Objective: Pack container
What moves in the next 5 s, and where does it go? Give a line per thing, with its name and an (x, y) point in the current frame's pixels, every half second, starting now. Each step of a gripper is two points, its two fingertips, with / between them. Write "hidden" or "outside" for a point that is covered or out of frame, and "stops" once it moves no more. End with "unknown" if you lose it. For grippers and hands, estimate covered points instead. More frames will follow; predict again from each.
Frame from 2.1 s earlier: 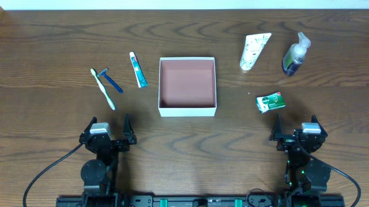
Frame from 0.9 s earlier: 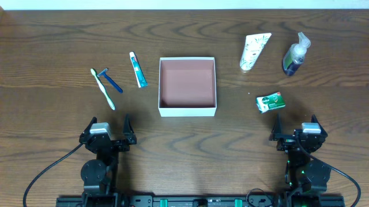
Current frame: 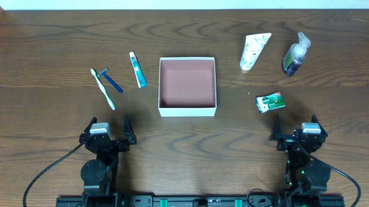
robot's right gripper: (279, 114)/(311, 115) (276, 114)/(309, 114) (269, 108)/(301, 103) (259, 47)/(285, 38) (250, 35)/(275, 33) (250, 39)/(280, 38) (245, 30)/(272, 38) (242, 26)/(266, 43) (247, 32)/(264, 47) (250, 39)/(256, 44) (256, 36)/(267, 43)

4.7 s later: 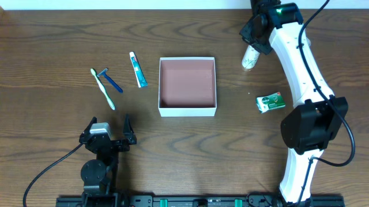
white lotion tube: (254, 51) (256, 50) (258, 51) (251, 40) (231, 38) (193, 50) (175, 60) (170, 61) (169, 60) stops
robot's right gripper: (253, 40)/(257, 44) (260, 37)/(268, 42) (264, 40)/(264, 40) (263, 29)/(263, 29) (231, 24)/(231, 24) (194, 39)/(194, 39) (175, 53)/(175, 53) (171, 53)/(171, 53) (171, 52)/(171, 52) (170, 52)/(170, 52) (166, 50)/(172, 50)

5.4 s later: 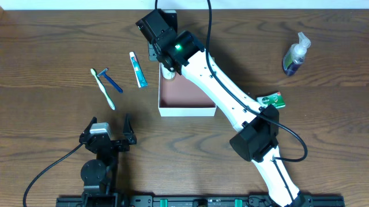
pump bottle with blue liquid: (295, 56) (295, 56) (295, 56) (295, 56) (294, 56) (292, 55) (290, 54) (287, 50) (277, 48) (238, 48) (199, 49)
robot's right gripper: (156, 45)/(173, 45) (161, 28)/(193, 27) (280, 12)/(313, 24) (283, 35)/(312, 43) (288, 35)/(316, 40) (287, 42)/(308, 44) (294, 42)/(300, 42) (294, 42)/(299, 43) (278, 26)/(283, 26) (219, 20)/(224, 18) (193, 32)/(198, 29)

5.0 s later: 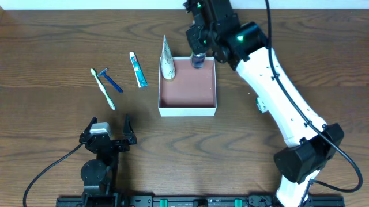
pump bottle with blue liquid: (199, 49) (191, 59) (183, 67) (181, 67) stops
robot's right gripper: (193, 32)/(198, 29) (181, 47)/(185, 45) (176, 52)/(180, 50) (174, 54)/(178, 52) (169, 56)/(181, 50) (167, 55)/(184, 46) (187, 46)/(201, 40) (208, 71)/(214, 70) (213, 93)/(216, 92) (217, 98)/(217, 98) (211, 94)/(211, 94)

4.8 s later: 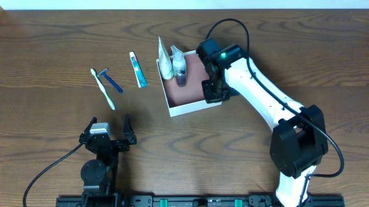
robot's right gripper: (217, 100)/(217, 100) (210, 91)/(211, 91) (214, 98)/(214, 98) (215, 100)/(215, 100) (207, 106)/(207, 106) (204, 91)/(212, 90) (223, 68)/(249, 67) (252, 89)/(276, 95) (251, 94)/(269, 109) (259, 96)/(274, 113) (267, 101)/(272, 107)

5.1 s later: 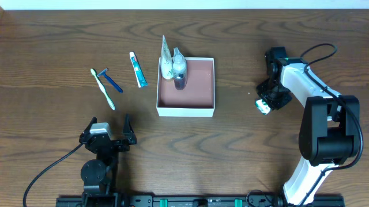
green soap pack: (269, 102) (260, 95) (234, 83) (205, 70) (184, 83) hidden hidden hidden hidden hidden hidden
robot's right gripper: (267, 101)/(272, 107) (258, 95)/(266, 100) (246, 71)/(254, 73) (199, 72)/(208, 71) (179, 83)/(188, 84) (174, 86)/(184, 87) (168, 89)/(178, 89) (168, 93)/(177, 92) (167, 93)/(177, 92) (166, 93)/(178, 91) (164, 92)/(179, 90)

